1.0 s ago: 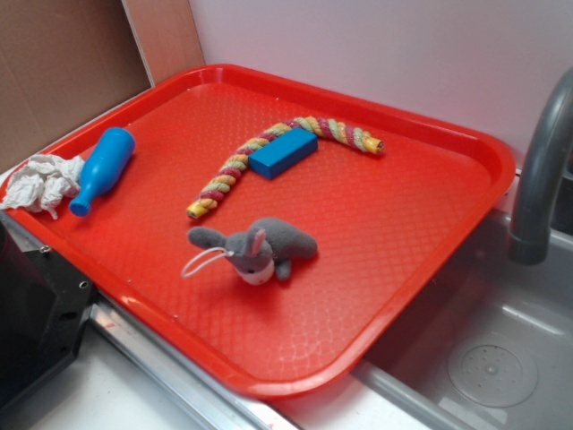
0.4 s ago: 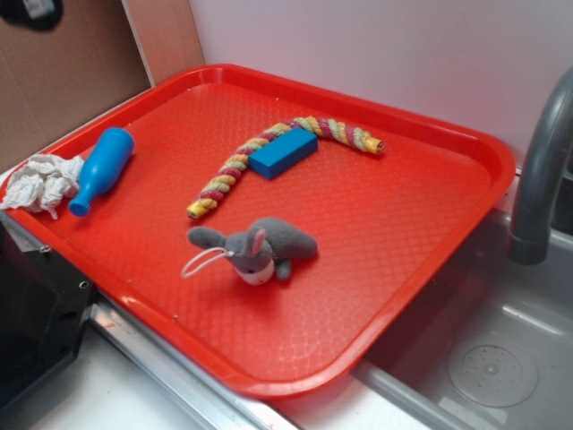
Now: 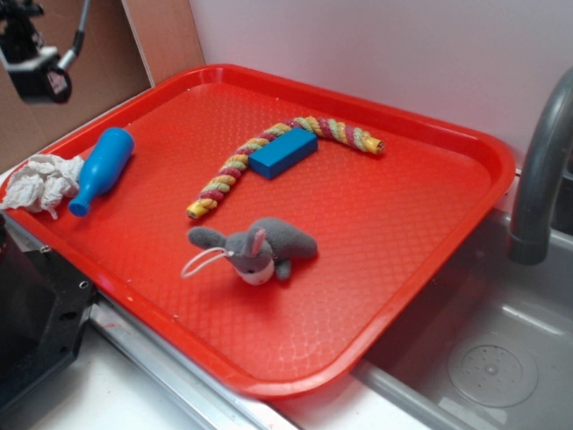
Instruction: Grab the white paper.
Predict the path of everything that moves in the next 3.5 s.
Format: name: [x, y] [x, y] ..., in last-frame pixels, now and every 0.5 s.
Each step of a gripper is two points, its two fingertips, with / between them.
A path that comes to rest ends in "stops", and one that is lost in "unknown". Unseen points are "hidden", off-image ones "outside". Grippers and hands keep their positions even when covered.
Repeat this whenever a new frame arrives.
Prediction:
crumpled white paper: [43, 184] [43, 184] [53, 183] [66, 182] [58, 188] [33, 171] [56, 21] hidden
blue plastic bottle: [105, 168] [105, 168] [126, 156] [152, 141] [184, 121] [222, 96] [246, 82] [246, 82]
robot's right gripper: outside/[53, 94] [16, 159]/[76, 158] [16, 184]/[72, 185] [63, 187]/[113, 198] [66, 201]/[100, 210] [1, 209]/[18, 216] [58, 57]/[71, 63] outside

